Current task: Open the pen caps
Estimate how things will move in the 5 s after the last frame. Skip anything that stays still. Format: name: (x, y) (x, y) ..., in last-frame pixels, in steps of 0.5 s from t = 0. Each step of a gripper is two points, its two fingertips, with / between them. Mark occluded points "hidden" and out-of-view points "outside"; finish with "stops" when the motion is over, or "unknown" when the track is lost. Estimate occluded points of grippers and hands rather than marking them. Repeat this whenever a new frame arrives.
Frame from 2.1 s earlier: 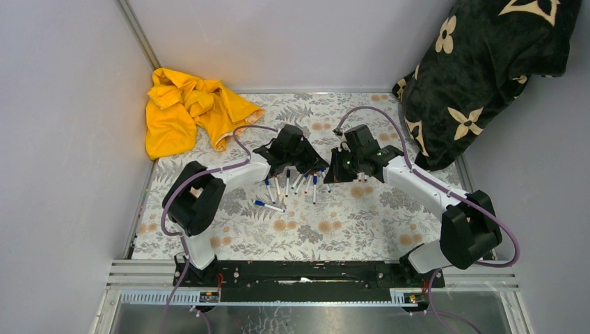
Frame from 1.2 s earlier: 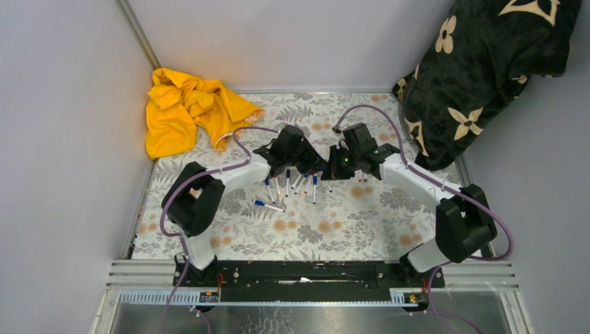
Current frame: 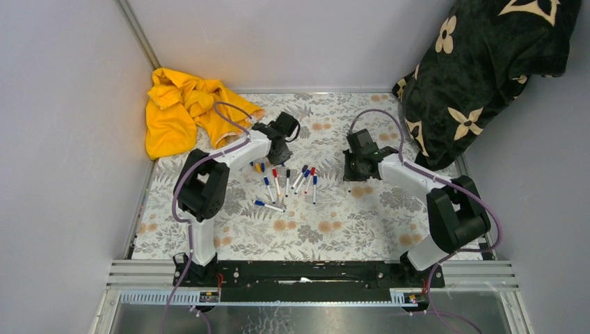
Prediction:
white pen with blue tip: (349, 181) (352, 177) (356, 172) (360, 171) hidden hidden hidden hidden hidden hidden hidden
blue pen cap: (282, 165) hidden hidden (251, 161) hidden hidden hidden hidden hidden hidden hidden
white pen with blue tip: (314, 192) (314, 192) (314, 192) (314, 192) (314, 192) (314, 192) (314, 192) (316, 192) (318, 191) (326, 188) (325, 186)
robot's left gripper: (278, 161)/(281, 160) (261, 160)/(263, 159) (252, 161)/(261, 157) (251, 158)/(262, 151) (249, 157)/(267, 146) (249, 160)/(267, 148) (248, 162)/(266, 149) (248, 163)/(266, 151) (252, 162)/(270, 149) (283, 164)/(299, 153) (310, 171)/(323, 161)
robot's right gripper: (347, 178)/(347, 178) (350, 173)/(350, 173) (356, 171)/(356, 171) (357, 167)/(363, 167) (341, 159)/(352, 158) (314, 178)/(326, 176) (313, 192)/(324, 190) (314, 195)/(323, 194) (319, 194)/(319, 194) (327, 189)/(327, 189) (324, 187)/(324, 187)

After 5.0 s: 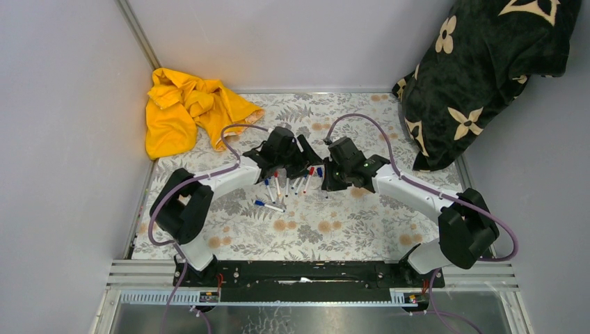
white pen with blue tip: (325, 185) (324, 185) (326, 182) (327, 182) (328, 182) (329, 181) (329, 180) (330, 176) (333, 174) (337, 182) (342, 196)
blue pen cap: (320, 172) (320, 171) (322, 170) (323, 170) (323, 170) (324, 169) (324, 169) (324, 166) (327, 164) (324, 153) (305, 133)
robot's left gripper: (310, 171)/(323, 161) (318, 171)/(328, 164) (323, 167)/(326, 165) (325, 166)/(326, 164) (323, 166)/(325, 164) (325, 165)/(327, 164) (323, 163)/(325, 162) (321, 162)/(322, 160) (324, 159)/(326, 158) (327, 156)/(328, 155) (298, 119)/(300, 117)
robot's right gripper: (324, 187)/(324, 187) (324, 184)/(324, 184) (326, 182)/(326, 182) (326, 181)/(326, 181) (324, 181)/(326, 181) (323, 180)/(325, 180) (323, 179)/(324, 179) (323, 177)/(324, 177) (326, 175)/(327, 175) (329, 174)/(330, 174) (333, 206)/(334, 205)

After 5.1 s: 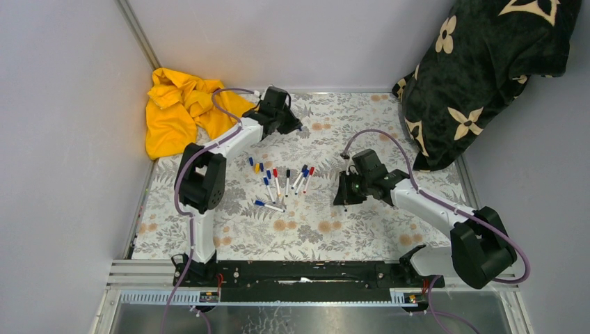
white pen with blue tip: (343, 198) (346, 179) (352, 175) (357, 176) stops
blue pen cap: (301, 129) (267, 152) hidden (248, 171) (248, 171) (248, 171) (248, 171) (248, 171) (248, 171) hidden hidden
white pen with red tip: (308, 183) (308, 183) (308, 183) (308, 183) (308, 183) (308, 183) (308, 183) (308, 183) (310, 182) (321, 187) (323, 182)
robot's left gripper: (296, 124)/(298, 122) (260, 151)/(262, 149) (249, 162)/(253, 160) (247, 163)/(253, 160) (247, 158)/(254, 153) (246, 161)/(262, 150) (245, 164)/(261, 153) (244, 166)/(260, 155) (244, 167)/(260, 156) (250, 167)/(266, 156) (285, 170)/(301, 160)
robot's right gripper: (335, 202)/(336, 202) (342, 180)/(343, 180) (350, 176)/(352, 176) (356, 174)/(360, 174) (355, 169)/(362, 168) (328, 161)/(338, 160) (307, 175)/(317, 174) (306, 183)/(315, 182) (307, 184)/(314, 183) (320, 187)/(320, 187) (323, 181)/(323, 181)

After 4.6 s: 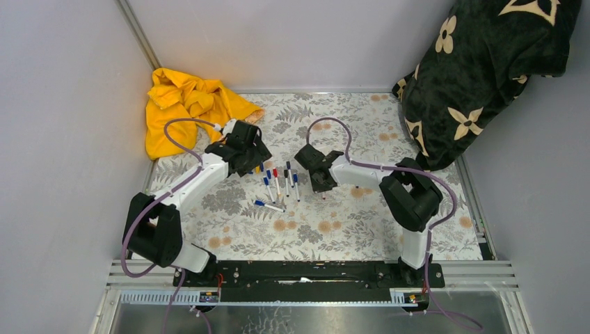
white pen with red tip: (322, 187) (323, 181) (320, 183) (320, 183) (321, 183) (322, 183) (323, 183) (323, 182) (324, 180) (326, 180) (332, 194)
red pen cap: hidden (318, 167) (315, 170) (315, 171) (316, 171) (317, 171) (317, 170) (317, 170) (319, 167) (320, 168) (325, 183)
robot's left gripper: (252, 168)/(268, 157) (289, 171)/(304, 162) (304, 171)/(318, 162) (313, 168)/(322, 161) (318, 165)/(320, 164) (318, 167)/(320, 165) (319, 166)/(321, 165) (315, 166)/(317, 164) stops

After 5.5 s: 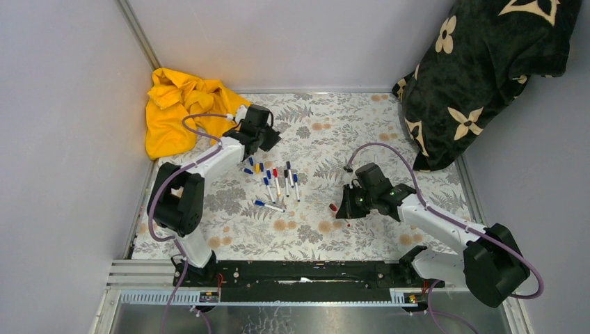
white pen with red tip: (342, 218) (332, 197) (325, 183) (323, 179) (321, 175) (321, 175) (323, 176) (326, 177) (330, 177) (332, 182) (336, 197)
red pen cap: (333, 208) (323, 186) (316, 172) (314, 169) hidden hidden hidden hidden (323, 169) (321, 165) (319, 161)
robot's left gripper: (277, 137)/(277, 137) (293, 157)/(302, 148) (310, 167)/(317, 160) (312, 171)/(319, 164) (317, 170)/(321, 164) (318, 165)/(319, 164) (316, 166)/(317, 164) (319, 166)/(321, 164) (324, 164)/(325, 162) (323, 165)/(324, 163) (284, 119)/(284, 117)
robot's right gripper: (338, 216)/(338, 216) (328, 194)/(328, 194) (322, 181)/(322, 181) (319, 176)/(319, 176) (316, 171)/(316, 171) (316, 172)/(316, 172) (317, 174)/(317, 174) (321, 175)/(321, 175) (326, 173)/(326, 173) (325, 175)/(325, 175) (337, 224)/(337, 224)

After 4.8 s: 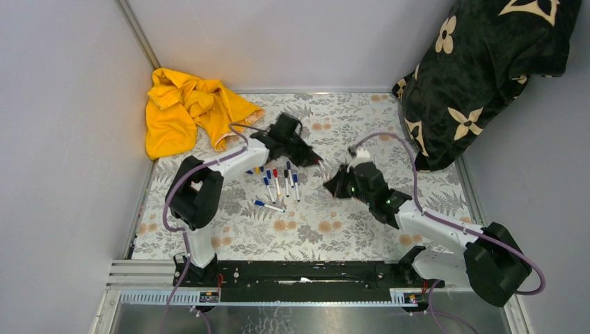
white pen with red tip: (333, 186) (340, 209) (344, 193) (345, 178) (349, 174) (352, 177) (353, 178) (353, 178) hidden hidden hidden
red pen cap: (319, 161) hidden hidden (256, 160) (266, 150) stops
robot's left gripper: (319, 161)/(320, 159) (289, 123)/(290, 122) (266, 147)/(268, 145) (252, 153)/(256, 151) (248, 157)/(256, 152) (246, 156)/(254, 151) (249, 149)/(262, 140) stops
robot's right gripper: (325, 184)/(325, 184) (337, 220)/(337, 220) (337, 189)/(337, 189) (343, 179)/(343, 179) (346, 175)/(347, 175) (348, 175)/(354, 175) (342, 169)/(354, 168) (309, 172)/(321, 167) (299, 190)/(311, 185) stops

